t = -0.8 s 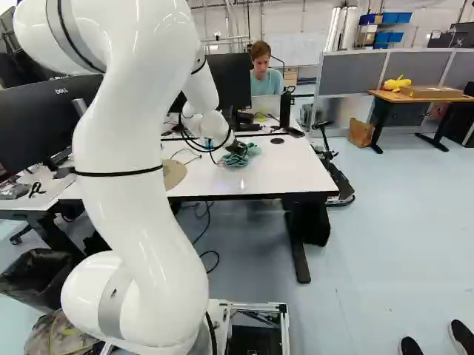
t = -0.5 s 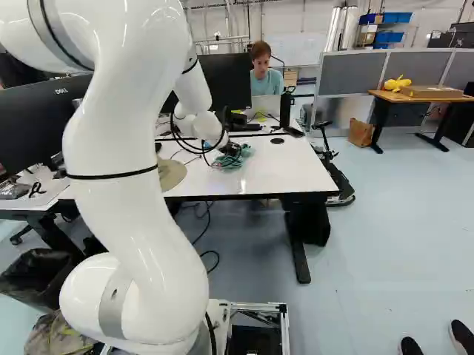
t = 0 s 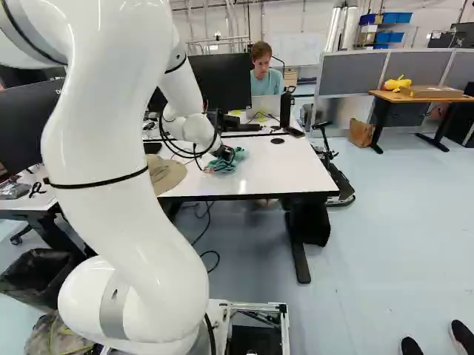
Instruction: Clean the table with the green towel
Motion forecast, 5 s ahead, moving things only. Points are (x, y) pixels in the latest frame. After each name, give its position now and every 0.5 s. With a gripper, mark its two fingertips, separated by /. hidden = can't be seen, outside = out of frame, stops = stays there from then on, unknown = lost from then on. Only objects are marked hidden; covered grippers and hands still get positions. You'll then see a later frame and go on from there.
green towel: (226, 160) (226, 160) (219, 158) (214, 158) (215, 158) (215, 159) (216, 158) (218, 154) (224, 151) (226, 145) (225, 142)
robot's right gripper: (228, 162)/(230, 162) (228, 156)/(230, 157) (223, 151)/(225, 152) (215, 155)/(218, 155) (216, 155)/(218, 155) (217, 155)/(220, 156) (218, 155)/(220, 156) (221, 150)/(223, 150) (226, 145)/(229, 146) (228, 141)/(230, 142) (230, 137)/(232, 138)

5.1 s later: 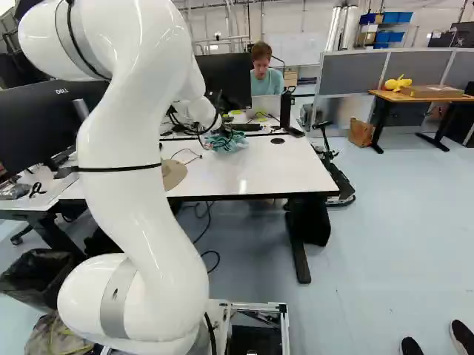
green towel: (225, 141) (226, 151) stops
robot's right gripper: (230, 137)/(232, 137) (224, 134)/(237, 139) (217, 134)/(240, 142) (214, 138)/(238, 146) (212, 143)/(237, 151) (210, 147)/(236, 156) (210, 148)/(237, 156) (211, 151)/(239, 158) (212, 156)/(241, 161) (209, 163)/(240, 165) (205, 168)/(237, 168)

